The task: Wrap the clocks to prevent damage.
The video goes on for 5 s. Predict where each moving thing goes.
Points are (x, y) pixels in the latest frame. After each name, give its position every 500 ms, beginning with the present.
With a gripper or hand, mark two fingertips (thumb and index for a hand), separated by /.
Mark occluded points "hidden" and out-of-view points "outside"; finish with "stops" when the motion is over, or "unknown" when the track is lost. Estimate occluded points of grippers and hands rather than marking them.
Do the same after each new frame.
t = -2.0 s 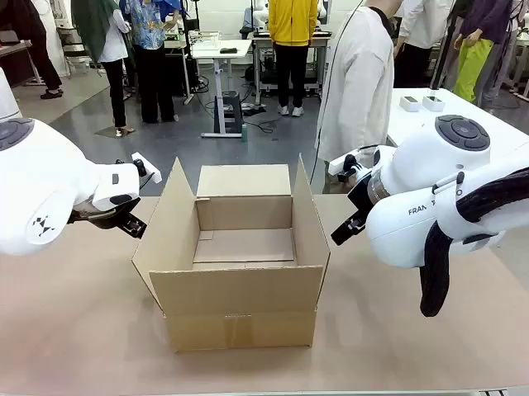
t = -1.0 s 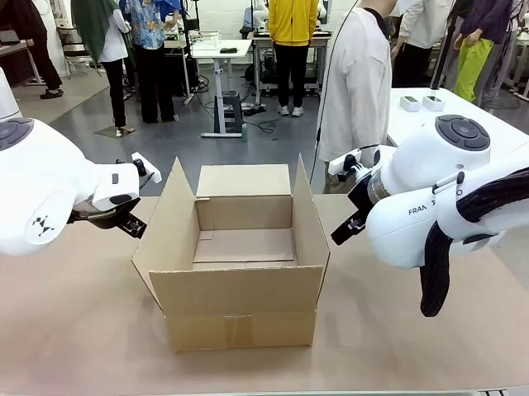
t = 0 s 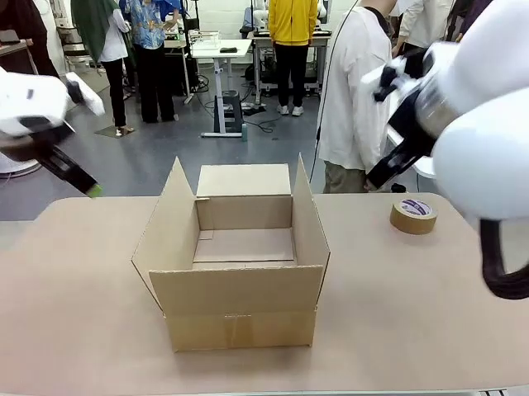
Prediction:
small white clock: hidden hidden hidden (412, 103) hidden hidden (448, 127) (448, 127) (448, 127) hidden hidden
clear bubble wrap: hidden hidden hidden (455, 131) (455, 131) (455, 131) (455, 131) (455, 131) (456, 129) (460, 121) (457, 124)
hand on the left: outside outside outside (440, 97)/(447, 101) outside outside (499, 136)/(506, 142) (523, 147)/(527, 154) (517, 145)/(523, 150) (492, 130)/(499, 134) (460, 126)/(466, 130)
hand on the right: outside outside outside (403, 104)/(417, 99) outside outside outside outside outside (450, 102)/(455, 97) outside
robot's left gripper: (91, 191)/(63, 167) (70, 172)/(40, 145) (60, 168)/(40, 141) outside/(8, 107) outside/(1, 127) outside outside outside outside outside (73, 112)/(73, 111)
robot's right gripper: (412, 155)/(375, 181) (429, 131)/(388, 160) (425, 126)/(394, 154) (463, 79)/(460, 89) (464, 102)/(463, 117) (469, 105)/(468, 122) (458, 125)/(458, 129) (463, 136)/(463, 136) (461, 135)/(461, 135) (427, 128)/(427, 128) (313, 137)/(313, 137)

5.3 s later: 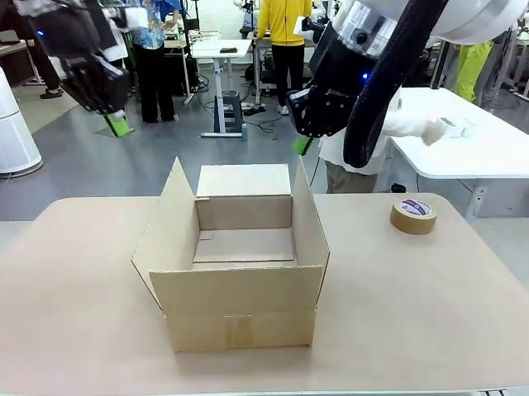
clear bubble wrap: (455, 126) (456, 126) (456, 126) (456, 126) hidden hidden (455, 120) (456, 118) (451, 119) (438, 124) (424, 127)
hand on the left: (441, 124)/(446, 128) (494, 134)/(501, 139) (482, 108)/(489, 111) (473, 115)/(483, 118) (465, 120)/(473, 124) outside (460, 119)/(479, 114) (457, 113)/(470, 115) (455, 114)/(463, 119) (452, 121)/(461, 126) (442, 126)/(454, 129)
hand on the right: outside (439, 112)/(449, 113) (424, 108)/(432, 104) (428, 109)/(436, 106) outside outside outside outside outside (436, 116)/(454, 118) (422, 117)/(433, 118)
robot's left gripper: (119, 132)/(119, 132) (136, 144)/(135, 144) (148, 144)/(148, 144) (176, 157)/(176, 157) (179, 186)/(179, 186) (171, 198)/(171, 198) (157, 220)/(157, 220) (164, 244)/(163, 244) stops
robot's right gripper: (299, 151)/(298, 151) (304, 151)/(304, 151) (303, 171)/(303, 171) (292, 199)/(292, 199) (300, 207)/(299, 207) (321, 216)/(320, 216) (349, 248)/(349, 248) (346, 271)/(346, 271) (344, 266)/(343, 266) stops

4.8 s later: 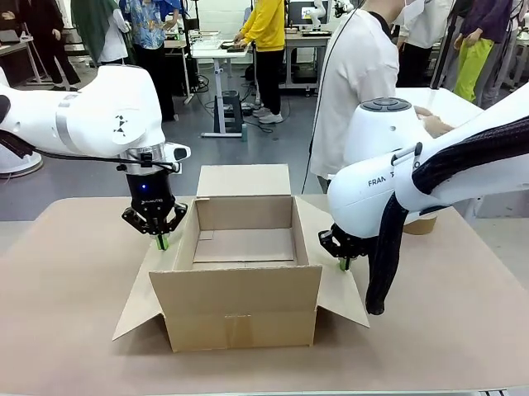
small white clock: hidden hidden hidden hidden hidden hidden (318, 147) (307, 120) (273, 97) (245, 140) (244, 219)
small white clock: hidden hidden hidden hidden hidden hidden (326, 130) (311, 121) (271, 122) (245, 150) (245, 208)
clear bubble wrap: (426, 126) (422, 128) (422, 128) (422, 128) (420, 128) (395, 130) (343, 136) (309, 121) (271, 111) (246, 147) (246, 214)
hand on the left: (444, 125)/(455, 130) (439, 127)/(453, 128) (438, 127)/(453, 129) (438, 127)/(453, 129) (435, 126)/(449, 128) (402, 127)/(415, 126) (331, 130)/(346, 124) (283, 115)/(298, 110) (240, 115)/(259, 117) (219, 151)/(232, 162) (224, 209)/(215, 227)
hand on the right: (422, 116)/(433, 116) (422, 120)/(432, 120) (422, 120)/(432, 120) (422, 120)/(433, 120) (420, 120)/(430, 118) (417, 120)/(426, 116) outside outside (302, 117)/(291, 127) (273, 150)/(261, 164) (265, 209)/(276, 226)

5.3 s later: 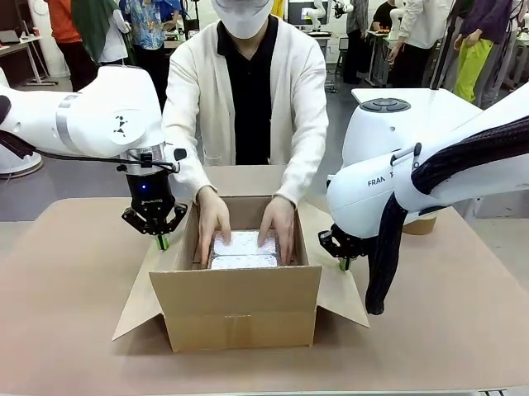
hand on the left: (227, 243)/(204, 266) (203, 182)/(196, 196) outside outside outside (200, 191)/(195, 202) (203, 238)/(182, 256) (207, 263)/(181, 284) (213, 253)/(199, 276) (214, 232)/(203, 268) (210, 210)/(203, 239)
hand on the right: (260, 245)/(285, 264) (311, 186)/(326, 192) outside outside outside outside outside outside outside outside (241, 219)/(264, 233)
robot's left gripper: (164, 247)/(163, 247) (163, 248)/(163, 248) (163, 248)/(163, 248) (152, 224)/(152, 224) (48, 192)/(48, 192) (57, 203)/(57, 203) (62, 206)/(62, 206) stops
robot's right gripper: (344, 266)/(343, 266) (344, 266)/(343, 266) (344, 266)/(343, 266) (348, 245)/(348, 245) (440, 212)/(440, 212) (461, 225)/(461, 226) (465, 232)/(465, 232) stops

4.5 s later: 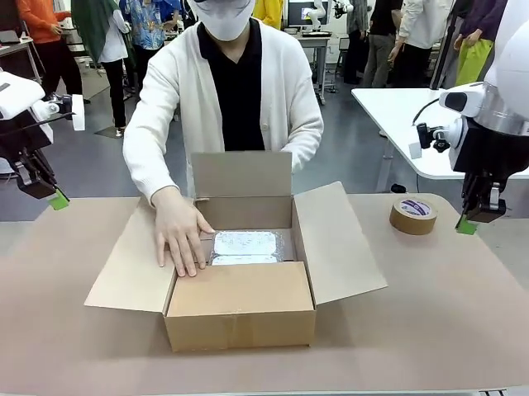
brown cardboard box: (239, 256) (239, 265) (239, 265) (239, 265) (239, 265) (239, 265) (239, 265) (239, 265) (239, 265) (239, 265) (250, 261)
hand on the left: (214, 232)/(203, 268) (210, 210)/(203, 239) (207, 164)/(212, 169) (207, 196)/(204, 205) outside outside outside outside outside outside outside
hand on the right: outside (241, 219)/(264, 233) (245, 235)/(276, 266) (248, 238)/(276, 266) (250, 240)/(276, 264) (252, 242)/(277, 262) stops
robot's left gripper: (62, 206)/(62, 206) (62, 206)/(62, 206) (62, 206)/(62, 206) (62, 206)/(62, 206) (78, 193)/(78, 193) (85, 228)/(85, 228) (77, 226)/(77, 226) (81, 245)/(81, 245) (106, 266)/(106, 266) (138, 260)/(139, 260) (160, 237)/(160, 237)

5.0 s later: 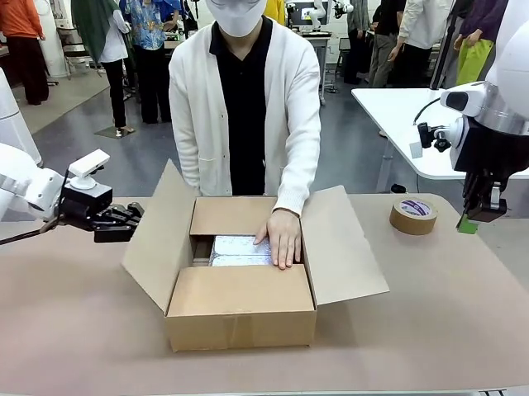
brown cardboard box: (250, 261) (264, 265) stops
hand on the right: (255, 243)/(275, 265) (257, 246)/(275, 265) (264, 213)/(277, 227) (271, 181)/(278, 189) outside outside outside outside outside (387, 197)/(405, 196) (395, 206)/(413, 206)
robot's left gripper: (160, 237)/(160, 237) (193, 243)/(193, 243) (210, 245)/(210, 245) stops
robot's right gripper: (466, 230)/(466, 231) (466, 230)/(466, 231) (466, 230)/(466, 231) (466, 230)/(466, 231) (466, 230)/(466, 231) (466, 231)/(466, 231) (430, 221)/(431, 221) (422, 218)/(423, 218) (411, 233)/(411, 233) (378, 251)/(378, 251) (342, 248)/(342, 248)

